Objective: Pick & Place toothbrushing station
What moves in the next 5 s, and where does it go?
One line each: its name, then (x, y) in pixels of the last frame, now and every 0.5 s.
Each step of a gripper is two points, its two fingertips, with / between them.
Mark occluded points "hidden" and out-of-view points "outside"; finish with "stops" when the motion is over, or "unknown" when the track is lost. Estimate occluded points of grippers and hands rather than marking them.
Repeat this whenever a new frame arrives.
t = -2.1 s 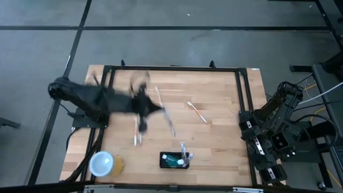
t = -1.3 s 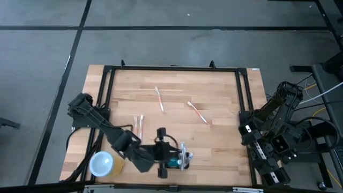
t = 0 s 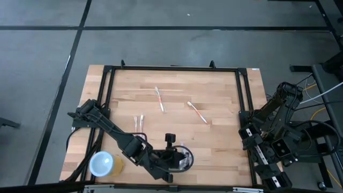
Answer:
robot's left gripper: (186, 156)/(186, 156) (187, 152)/(187, 152) (189, 156)/(189, 156) (187, 156)/(187, 156) (184, 157)/(184, 158) (179, 155)/(178, 160) (178, 160)/(177, 166) (183, 162)/(182, 167) (183, 164)/(182, 170) (181, 164)/(180, 169) (176, 163)/(175, 168)
robot's right gripper: (253, 167)/(244, 149) (253, 167)/(244, 150) (253, 168)/(244, 150) (255, 170)/(246, 152) (256, 171)/(247, 153) (257, 171)/(247, 153) (257, 171)/(247, 153) (257, 171)/(247, 153) (259, 173)/(249, 155) stops

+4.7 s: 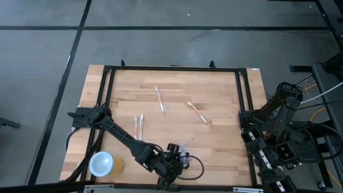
orange and white toothbrush: (160, 100) (160, 100) (160, 100) (160, 100) (160, 100) (160, 100) (160, 101) (160, 109) (161, 125) (163, 151) (162, 158)
robot's left gripper: (179, 164)/(177, 169) (175, 162)/(174, 168) (172, 153)/(172, 159) (176, 111)/(178, 115) (158, 87)/(162, 87) (152, 85)/(157, 85) (156, 88)/(160, 87) (162, 86)/(162, 86) (161, 116)/(161, 116) (159, 140)/(159, 140) (158, 149)/(158, 149)
robot's right gripper: (258, 174)/(249, 155) (259, 174)/(249, 155) (259, 174)/(249, 155) (259, 175)/(250, 157) (258, 172)/(248, 154) (251, 165)/(243, 147) (247, 158)/(240, 141) (244, 157)/(237, 140) (250, 164)/(241, 147) stops

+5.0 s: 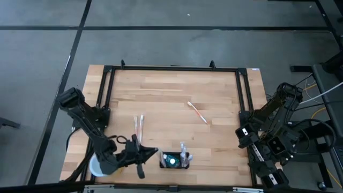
orange and white toothbrush: (198, 113) (198, 113) (198, 113) (198, 113) (198, 113) (198, 113) (198, 113) (193, 115) (184, 115) (167, 135) (164, 146)
robot's left gripper: (158, 149)/(158, 149) (162, 160)/(163, 162) (155, 144)/(156, 153) (143, 127)/(145, 137) (142, 122)/(144, 132) (137, 115)/(140, 124) (136, 112)/(139, 121) (134, 113)/(136, 122) (129, 114)/(131, 123) (131, 118)/(134, 127) (135, 125)/(138, 134)
robot's right gripper: (249, 163)/(240, 146) (231, 166)/(224, 150) (222, 155)/(218, 141) (198, 119)/(202, 111) (190, 107)/(194, 103) (191, 107)/(194, 102) (193, 109)/(196, 105) (188, 110)/(188, 110) (181, 106)/(181, 106) (168, 126)/(168, 126) (162, 138)/(162, 137)

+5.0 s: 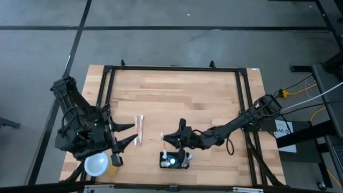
orange and white toothbrush: (164, 146) (162, 147) (160, 148) (159, 149) (158, 151) (158, 149) (156, 143) (158, 135) (160, 136) stops
robot's left gripper: (135, 125)/(138, 134) (135, 125)/(138, 134) (132, 126)/(135, 135) (132, 125)/(135, 133) (133, 126)/(136, 135) (133, 128)/(137, 137) (132, 130)/(135, 139) (133, 129)/(136, 137) (147, 118)/(150, 121) (155, 120)/(160, 122) (159, 133)/(164, 134)
robot's right gripper: (162, 138)/(162, 137) (157, 139)/(157, 139) (155, 143)/(155, 143) (153, 144)/(153, 144) (152, 145)/(152, 145) (155, 152)/(153, 144) (158, 150)/(158, 141) (160, 144)/(160, 135) (214, 131)/(212, 119) (222, 138)/(223, 125) (229, 146)/(229, 132)

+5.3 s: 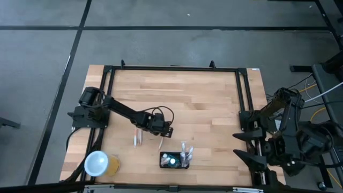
orange and white toothbrush: (163, 136) (165, 128) (168, 119) (167, 114) (154, 124) (142, 131) (138, 128) stops
robot's left gripper: (162, 131)/(166, 132) (162, 127)/(164, 128) (164, 122)/(164, 122) (175, 109)/(175, 109) (163, 127)/(163, 127) (157, 136)/(157, 136) (150, 122)/(151, 123) (165, 134)/(164, 138) (146, 100)/(147, 103) (133, 115)/(136, 116) (134, 116)/(138, 117)
robot's right gripper: (234, 150)/(233, 135) (242, 155)/(240, 139) (247, 158)/(243, 141) (259, 166)/(252, 148) (263, 169)/(256, 150) (262, 165)/(254, 147) (267, 177)/(257, 158) (273, 182)/(263, 162) (280, 192)/(269, 171) outside/(268, 174) outside/(270, 176)

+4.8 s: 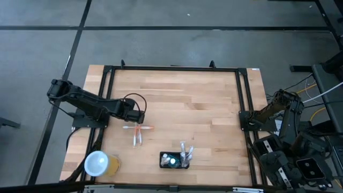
orange and white toothbrush: (138, 128) (138, 128) (137, 128) (170, 131) (178, 142) stops
orange and white toothbrush: (136, 131) (136, 132) (134, 131) (150, 130) stops
orange and white toothbrush: (140, 130) (140, 130) (139, 130) (159, 130) (166, 119) (162, 135) (163, 146) (163, 152) (164, 153) stops
robot's left gripper: (132, 116)/(135, 117) (134, 114)/(139, 116) (138, 117)/(140, 118) (163, 113)/(163, 113) (167, 102)/(167, 102) (162, 125)/(162, 125) (165, 133)/(165, 133) (166, 140)/(166, 140) (167, 142)/(168, 144) (166, 140)/(171, 149) (165, 140)/(169, 149)
robot's right gripper: outside/(269, 175) outside/(270, 175) outside/(269, 175) outside/(268, 175) outside/(265, 172) (274, 186)/(263, 165) (266, 177)/(255, 158) (264, 175)/(254, 156) (262, 174)/(252, 156) (262, 177)/(252, 158) (263, 180)/(253, 161)

